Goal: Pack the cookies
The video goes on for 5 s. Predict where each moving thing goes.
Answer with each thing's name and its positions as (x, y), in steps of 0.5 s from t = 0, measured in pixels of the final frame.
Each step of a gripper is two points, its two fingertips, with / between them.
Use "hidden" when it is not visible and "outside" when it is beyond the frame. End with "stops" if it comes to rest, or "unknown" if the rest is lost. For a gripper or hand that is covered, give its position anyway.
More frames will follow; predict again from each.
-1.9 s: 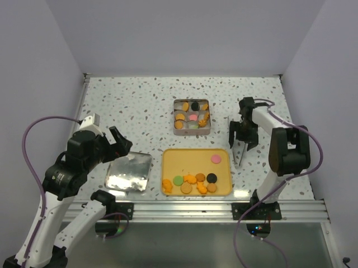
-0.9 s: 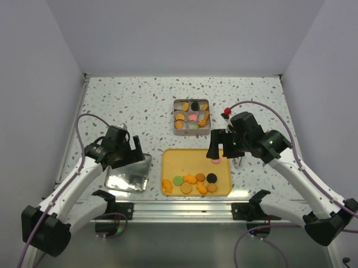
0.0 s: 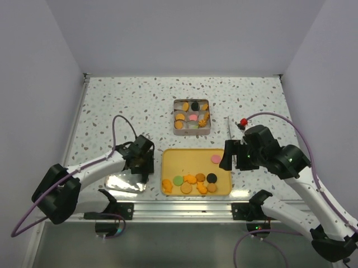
pink bunny tin lid: (129, 173) (129, 173) (133, 164) (159, 126) (175, 101) (175, 101) (175, 100) (176, 102) (175, 107) (183, 102) (187, 102)
robot's left gripper: (142, 172)/(153, 172) (149, 170)/(151, 170) (156, 155)/(156, 155) (164, 91)/(164, 91) (156, 96)/(156, 96) (156, 96)/(156, 96) (157, 96)/(157, 96) (154, 98)/(154, 98) (162, 100)/(154, 100) (165, 100)/(167, 94) (156, 105)/(163, 97)
robot's right gripper: (220, 165)/(238, 164) (223, 168)/(241, 167) (222, 161)/(240, 160) (204, 102)/(214, 108) (201, 87)/(200, 95) (205, 85)/(199, 89) (195, 91)/(189, 94) (194, 92)/(191, 93) (196, 96)/(196, 96) (204, 88)/(204, 88) (202, 90)/(202, 90)

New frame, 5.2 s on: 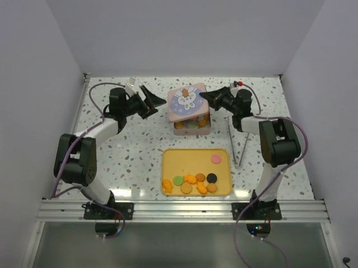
pink bunny tin lid: (188, 102) (189, 106) (190, 108) (191, 112) (192, 114) (194, 114) (194, 114) (194, 114) (195, 115) stops
robot's left gripper: (157, 110)/(165, 102) (162, 113)/(171, 105) (170, 115)/(179, 108) (169, 118)/(178, 112) (174, 114)/(183, 110) (174, 119)/(183, 115) (174, 119)/(183, 116) (176, 120)/(185, 118) (176, 121)/(186, 118) (178, 121)/(189, 120) (179, 121)/(193, 121)
robot's right gripper: (200, 94)/(200, 95) (202, 97)/(202, 97) (202, 101)/(202, 102) (203, 108)/(203, 109) (205, 109)/(207, 113) (207, 105)/(212, 113) (212, 114)/(220, 121) (212, 118)/(218, 124) (213, 121)/(216, 124) (214, 122)/(218, 125) (213, 123)/(218, 128)

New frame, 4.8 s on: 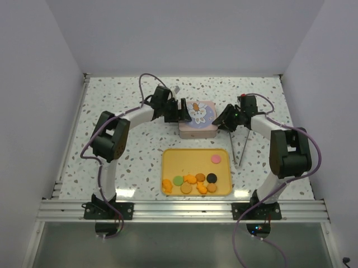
robot's left gripper: (179, 121)/(191, 120) (178, 121)/(194, 121) (178, 120)/(195, 123) (178, 120)/(195, 123) (175, 124)/(192, 125) (174, 127)/(190, 128) (173, 130)/(190, 131) (168, 137)/(185, 138) (165, 133)/(182, 134) (161, 127)/(177, 126) (166, 117)/(183, 117)
robot's right gripper: (213, 123)/(218, 128) (212, 123)/(217, 128) (211, 124)/(217, 128) (213, 125)/(216, 127) (211, 127)/(214, 129) (210, 129)/(215, 132) (211, 129)/(216, 133) (213, 126)/(213, 126) (206, 119)/(206, 119) (209, 111)/(216, 116) (212, 113)/(218, 117)

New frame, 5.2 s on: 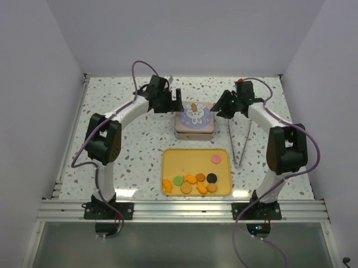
pink bunny tin lid: (195, 117) (195, 117) (195, 117) (195, 117) (195, 118) (196, 120) (196, 121) (195, 122) (193, 124) stops
square pink cookie tin: (194, 122) (194, 122) (194, 122) (194, 122) (195, 123) (196, 124) (196, 125) (195, 126) (193, 128) stops
robot's left gripper: (167, 111)/(183, 110) (175, 89)/(188, 86) (188, 92)/(196, 88) (191, 101)/(198, 97) (191, 105)/(199, 103) (192, 105)/(200, 104) (191, 107)/(200, 106) (190, 109)/(199, 108) (186, 113)/(194, 112) (182, 114)/(191, 113) (181, 114)/(190, 113)
robot's right gripper: (211, 110)/(217, 114) (213, 119)/(217, 122) (207, 134)/(211, 136) (207, 135)/(211, 137) (208, 139)/(212, 141) (202, 130)/(204, 131) (198, 122)/(199, 123) (197, 134)/(198, 135) (192, 135)/(193, 136) (185, 141)/(186, 142) (183, 140)/(184, 141)

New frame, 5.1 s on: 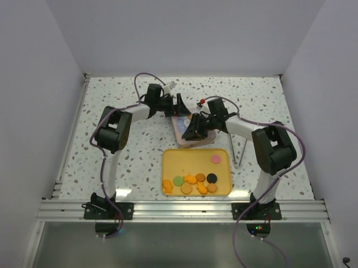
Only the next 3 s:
robot's left gripper: (180, 114)/(190, 113) (161, 105)/(172, 102) (131, 94)/(147, 92) (97, 124)/(118, 120) (97, 143)/(116, 138) (102, 135)/(121, 133) (107, 126)/(126, 126)
robot's right gripper: (183, 137)/(186, 139) (183, 120)/(190, 123) (192, 114)/(205, 115) (217, 140)/(233, 138) (233, 149)/(250, 148) (234, 151)/(252, 149) (227, 154)/(245, 152)

